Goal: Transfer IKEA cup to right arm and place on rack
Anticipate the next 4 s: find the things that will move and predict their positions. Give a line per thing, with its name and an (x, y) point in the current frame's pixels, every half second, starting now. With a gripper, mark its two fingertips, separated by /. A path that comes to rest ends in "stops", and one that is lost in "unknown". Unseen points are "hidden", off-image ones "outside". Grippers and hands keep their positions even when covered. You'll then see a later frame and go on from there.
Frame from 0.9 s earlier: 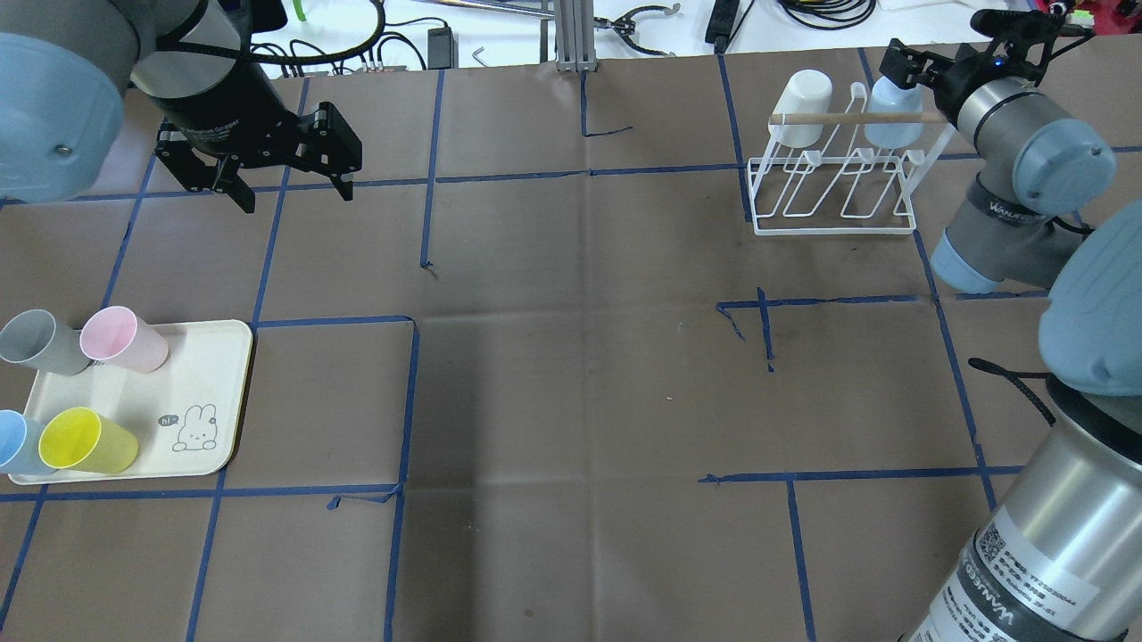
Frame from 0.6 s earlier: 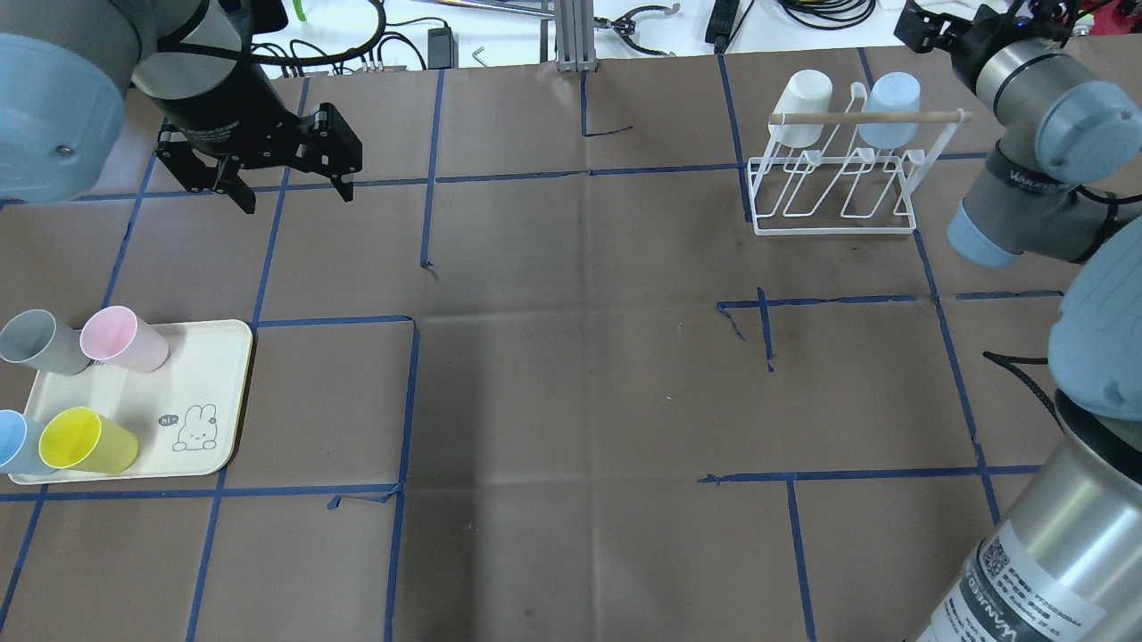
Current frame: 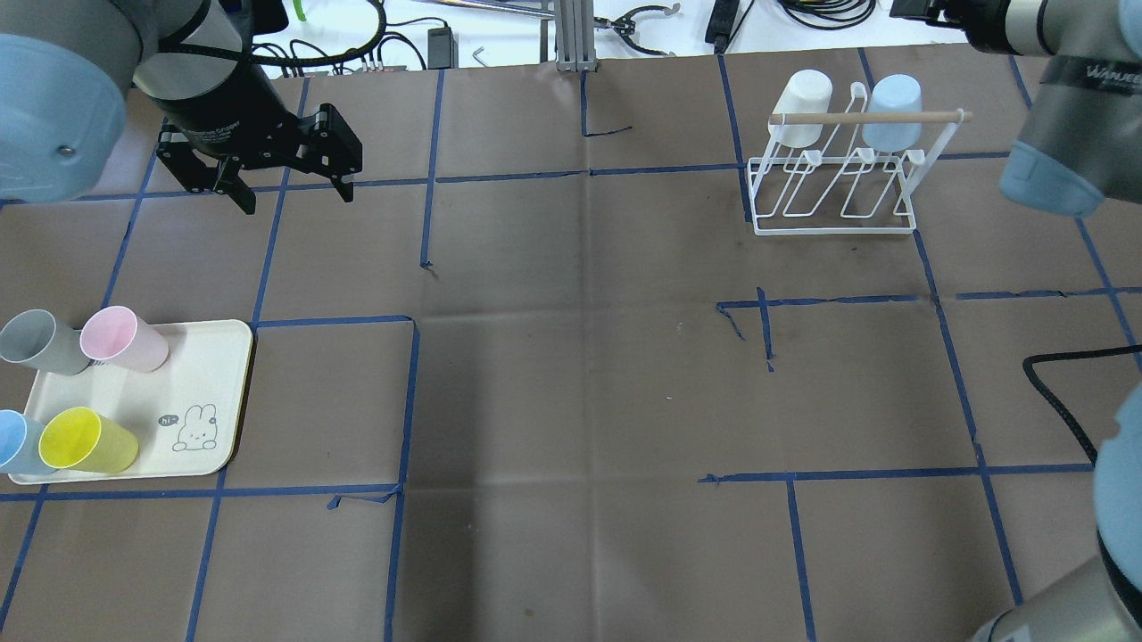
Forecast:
robot's right gripper: (896, 10)/(962, 24) (843, 66)/(917, 78) (838, 145)/(923, 158) (793, 181)/(886, 192) (776, 185)/(870, 193) (785, 196)/(880, 202) (775, 203)/(871, 206) (766, 206)/(861, 206) (765, 209)/(860, 209)

